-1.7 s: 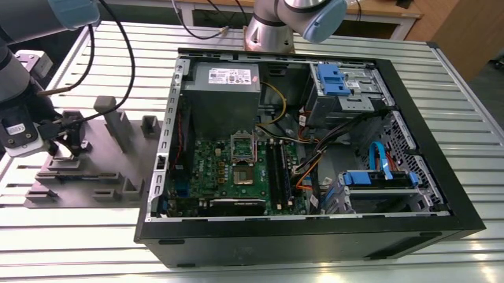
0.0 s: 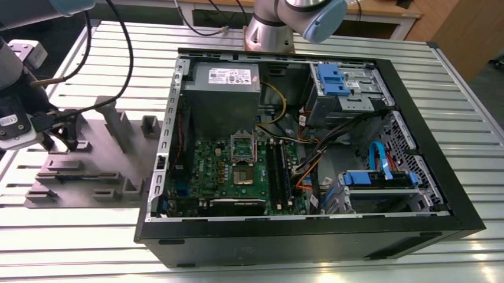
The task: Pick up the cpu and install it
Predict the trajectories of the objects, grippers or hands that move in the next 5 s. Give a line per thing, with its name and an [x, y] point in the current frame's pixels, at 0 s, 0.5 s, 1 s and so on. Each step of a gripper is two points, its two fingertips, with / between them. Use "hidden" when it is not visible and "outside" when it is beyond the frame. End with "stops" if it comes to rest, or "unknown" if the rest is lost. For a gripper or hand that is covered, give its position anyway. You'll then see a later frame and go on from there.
small square CPU chip: [58, 153] [59, 154] [61, 156] [63, 158] [64, 159] stops
gripper: [76, 154]/[56, 154] [78, 156]/[57, 156] [80, 158]/[60, 158] [81, 159]/[61, 159] [81, 160]/[62, 160] stops

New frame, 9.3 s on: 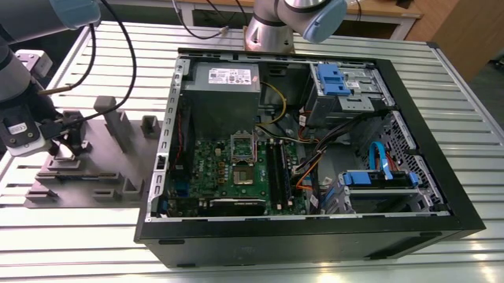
small square CPU chip: [63, 159] [62, 158] [61, 156] [60, 155] [58, 153] [56, 151] [54, 149] [53, 148] [52, 146] [49, 143] [46, 140]
gripper: [80, 159]/[60, 159] [80, 158]/[60, 158] [79, 157]/[59, 157] [78, 156]/[58, 156] [76, 154]/[56, 154] [74, 152]/[53, 152] [72, 149]/[51, 149] [72, 148]/[50, 149] [71, 147]/[49, 147] [68, 144]/[46, 144] [66, 141]/[43, 141]

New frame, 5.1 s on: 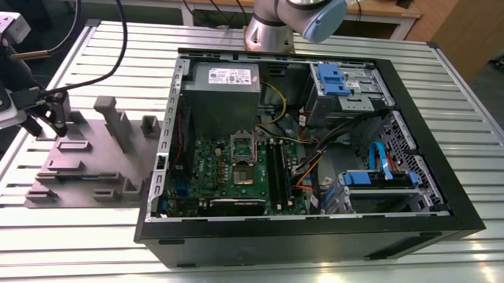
small square CPU chip: [46, 139] [44, 136] [42, 134] [41, 133] [39, 130] [37, 127] [33, 123] [28, 118] [23, 112] [17, 105] [12, 99]
gripper: [65, 140]/[43, 140] [63, 138]/[41, 138] [61, 136]/[39, 136] [60, 134]/[37, 134] [59, 132]/[36, 132] [57, 129]/[33, 129] [54, 125]/[30, 125] [50, 120]/[25, 120] [44, 113]/[19, 113] [39, 107]/[13, 107] [34, 101]/[7, 100]

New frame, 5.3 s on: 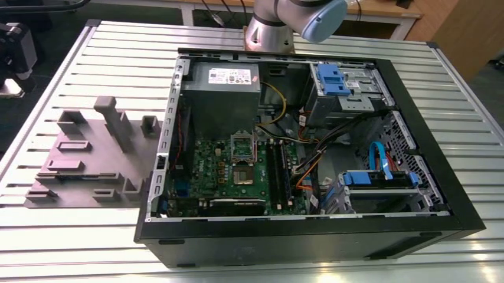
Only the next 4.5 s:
small square CPU chip: [9, 95] [9, 94] [11, 94] [15, 94] [25, 94] [35, 94] [48, 94] [60, 94] [72, 95] [81, 95]
gripper: [31, 97]/[4, 97] [30, 96]/[3, 96] [31, 96]/[3, 96] [36, 96]/[9, 96] [46, 96]/[19, 96] [57, 96]/[30, 96] [68, 96]/[41, 96] [79, 96]/[53, 96] [91, 97]/[64, 96] [102, 97]/[76, 96]

